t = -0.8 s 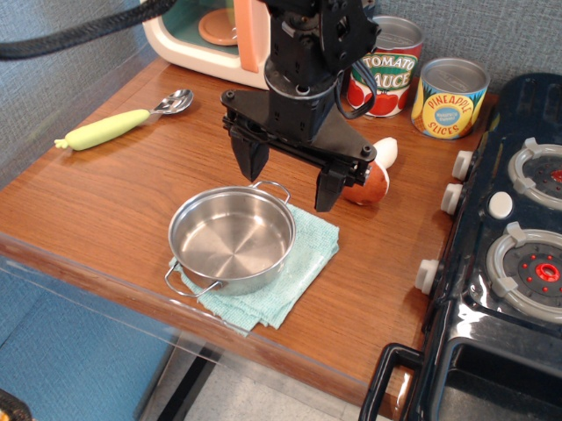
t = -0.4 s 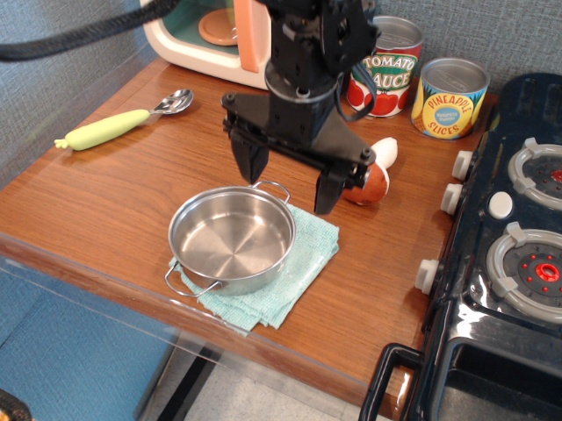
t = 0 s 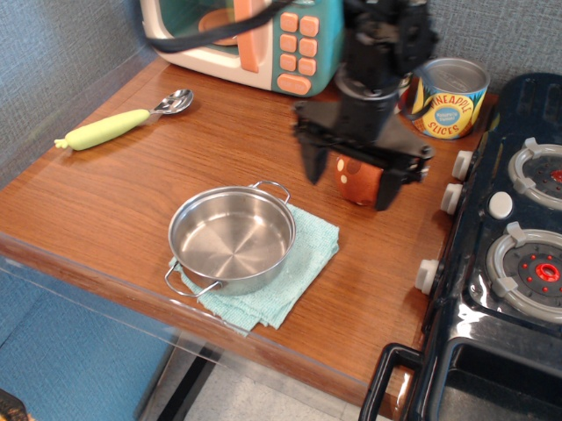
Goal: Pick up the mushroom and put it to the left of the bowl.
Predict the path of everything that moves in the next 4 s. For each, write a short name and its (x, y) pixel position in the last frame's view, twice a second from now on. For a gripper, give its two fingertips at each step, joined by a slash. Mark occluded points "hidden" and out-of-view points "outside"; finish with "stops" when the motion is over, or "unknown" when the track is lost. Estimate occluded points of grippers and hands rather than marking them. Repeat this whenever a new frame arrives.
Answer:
red and white plush mushroom: (366, 173) (365, 172) (361, 171) (337, 136) (272, 129) (144, 164) (111, 193) (105, 215) (108, 217)
black robot gripper: (313, 182)/(382, 210) (351, 161)/(412, 183) (332, 162)/(382, 183) (312, 129)/(349, 141) (248, 123)/(276, 130) (117, 157)/(145, 165) (81, 170)/(130, 180) (72, 175)/(143, 187) (73, 169)/(145, 184)

